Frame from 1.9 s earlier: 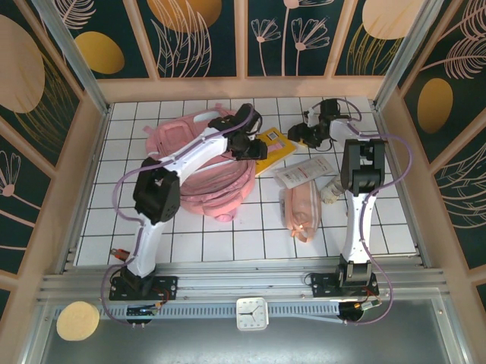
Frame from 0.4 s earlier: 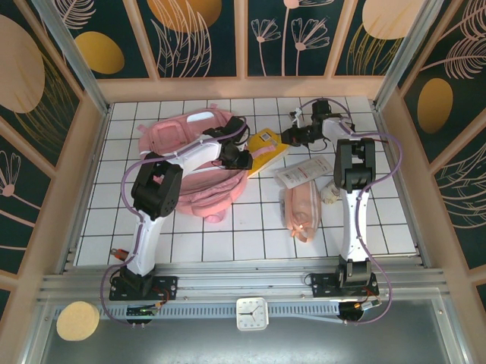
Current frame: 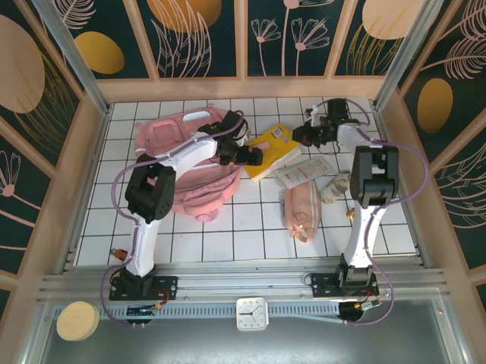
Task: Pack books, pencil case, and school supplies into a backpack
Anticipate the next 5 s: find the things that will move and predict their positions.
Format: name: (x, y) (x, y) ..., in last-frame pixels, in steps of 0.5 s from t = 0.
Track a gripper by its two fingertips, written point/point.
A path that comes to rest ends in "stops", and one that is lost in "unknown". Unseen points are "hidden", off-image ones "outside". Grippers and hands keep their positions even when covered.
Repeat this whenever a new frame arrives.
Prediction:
yellow book: (270, 151) (283, 126) (277, 110) (264, 122) (260, 128) (255, 132) (257, 116) (255, 121) (262, 124) (292, 129) (292, 138)
robot's left gripper: (235, 161)/(258, 161) (225, 120)/(245, 112) (226, 127)/(242, 118) (231, 122)/(242, 114) (236, 125)/(241, 121) (236, 123)/(237, 122) (237, 107)/(237, 105) (234, 115)/(235, 114) (233, 119)/(236, 117) (207, 160)/(224, 165) (201, 183)/(217, 193)
robot's right gripper: (290, 137)/(290, 137) (302, 112)/(302, 112) (306, 98)/(306, 99) (290, 107)/(290, 107) (287, 113)/(287, 113) (290, 121)/(294, 129) (257, 142)/(260, 148) (257, 124)/(258, 125) (259, 129)/(259, 130) (292, 135)/(294, 136) (292, 143)/(293, 145)

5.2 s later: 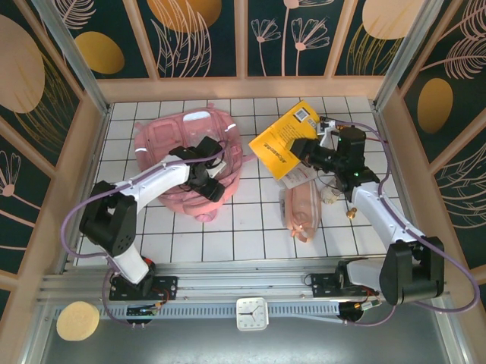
yellow book: (287, 140) (281, 145) (264, 170) hidden hidden hidden hidden hidden hidden hidden hidden
pink backpack: (191, 161) (193, 160) (200, 160) (201, 160) (201, 160) (200, 158) (199, 154) (199, 142) (202, 137) stops
robot's left gripper: (198, 184)/(215, 194) (207, 186)/(208, 186) (219, 151)/(220, 151) (227, 156)/(228, 156) (230, 147)/(243, 150) (181, 181)/(209, 179) (165, 210)/(190, 201) (177, 188)/(194, 184) (182, 187)/(196, 185) (183, 178)/(193, 177) (190, 175)/(190, 175)
robot's right gripper: (288, 145)/(289, 147) (283, 149)/(284, 151) (267, 175)/(269, 176) (223, 163)/(225, 165) (237, 170)/(252, 178) (234, 186)/(254, 191) (235, 183)/(246, 188) (246, 147)/(247, 148) (245, 136)/(247, 138) stops

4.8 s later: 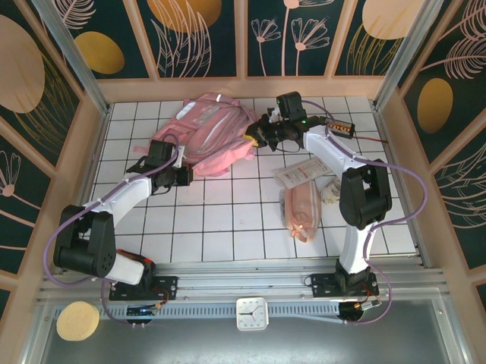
pink backpack: (204, 136) (201, 141) (201, 150) (204, 155) (205, 155) (205, 155) (205, 155) (205, 155) (204, 153) (204, 151) (206, 146)
robot's left gripper: (189, 175)/(190, 175) (193, 178)/(193, 178) (199, 188)/(199, 188) (201, 187)/(222, 181) (167, 199)/(184, 181) (168, 199)/(184, 182) (169, 199)/(184, 184) (169, 199)/(185, 185) (178, 210)/(189, 189) (189, 188)/(189, 188) (189, 179)/(189, 178)
robot's right gripper: (244, 136)/(246, 138) (243, 139)/(244, 141) (238, 153)/(240, 154) (255, 162)/(271, 166) (208, 200)/(223, 196) (204, 208)/(218, 206) (202, 207)/(214, 205) (205, 203)/(205, 203) (201, 201)/(202, 201) (202, 202)/(203, 202) (206, 202)/(219, 199)

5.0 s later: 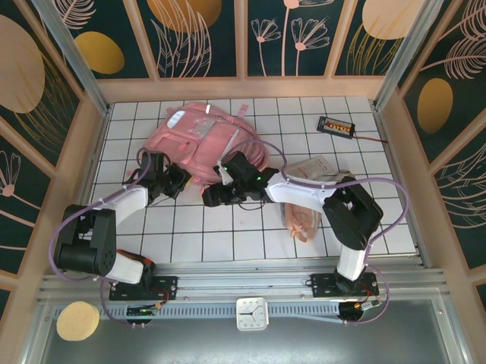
robot's left gripper: (189, 178)/(190, 177) (193, 171)/(193, 171) (194, 176)/(195, 175) (195, 177)/(195, 176) (195, 176)/(195, 176) (200, 172)/(200, 171) (194, 174)/(194, 174) (194, 174)/(194, 173) (193, 172)/(194, 172) (195, 172)/(195, 171) (195, 167)/(195, 167)
robot's right gripper: (205, 201)/(218, 199) (200, 193)/(213, 193) (205, 186)/(211, 187) (201, 183)/(212, 185) (208, 184)/(209, 184) (222, 183)/(222, 183) (248, 189)/(252, 190) (209, 193)/(221, 193) (207, 185)/(217, 186) (215, 182)/(215, 182) (241, 181)/(242, 181)

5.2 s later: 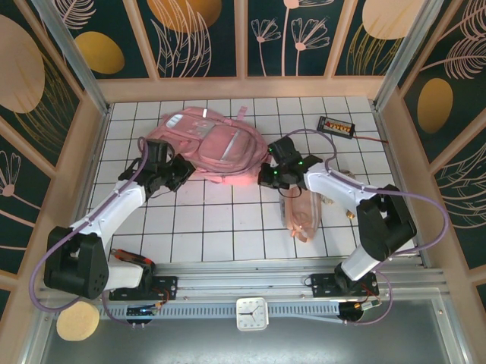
pink backpack: (206, 146) (202, 146) (201, 146) (200, 145) (200, 145) (200, 145) (198, 147) (195, 146) stops
robot's left gripper: (191, 170)/(192, 169) (188, 169)/(188, 168) (190, 163)/(190, 163) (191, 157)/(192, 157) (192, 158)/(193, 157) (192, 158)/(192, 157) (187, 162)/(188, 161) (189, 152)/(189, 152) (189, 146)/(189, 146) (189, 147)/(190, 147) (177, 161)/(177, 161)
robot's right gripper: (260, 180)/(261, 181) (216, 189)/(228, 188) (211, 180)/(223, 181) (212, 174)/(225, 174) (219, 168)/(228, 168) (227, 169)/(227, 169) (246, 170)/(248, 170) (218, 166)/(233, 165) (217, 158)/(227, 156) (221, 158)/(222, 158) (250, 169)/(251, 169)

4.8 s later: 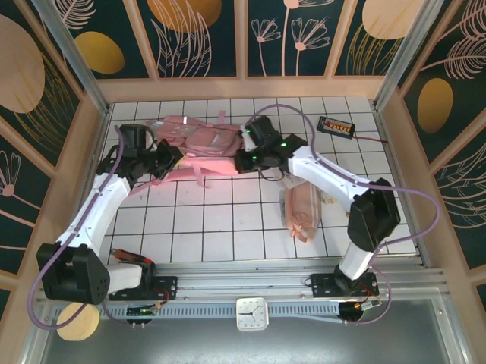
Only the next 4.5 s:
pink backpack: (192, 148) (196, 150) (199, 153) (201, 156) (215, 162) (220, 167) (206, 171) (199, 175) (200, 177) (201, 168)
white calculator: (305, 171) (305, 171) (305, 171) (305, 171) (310, 170) (317, 167) stops
robot's left gripper: (180, 156)/(180, 156) (169, 166)/(179, 155) (193, 167)/(218, 170) (219, 178)/(219, 178) (203, 188)/(204, 188) (196, 166)/(217, 189) (231, 157)/(254, 175) (235, 167)/(236, 167) (213, 175)/(214, 176) (194, 173)/(195, 174)
robot's right gripper: (238, 165)/(238, 164) (251, 169)/(252, 169) (241, 158)/(241, 158) (238, 166)/(239, 166) (266, 158)/(266, 158) (273, 139)/(274, 139) (246, 144)/(246, 144) (243, 152)/(244, 152) (255, 155)/(256, 154) (256, 155)/(256, 155)

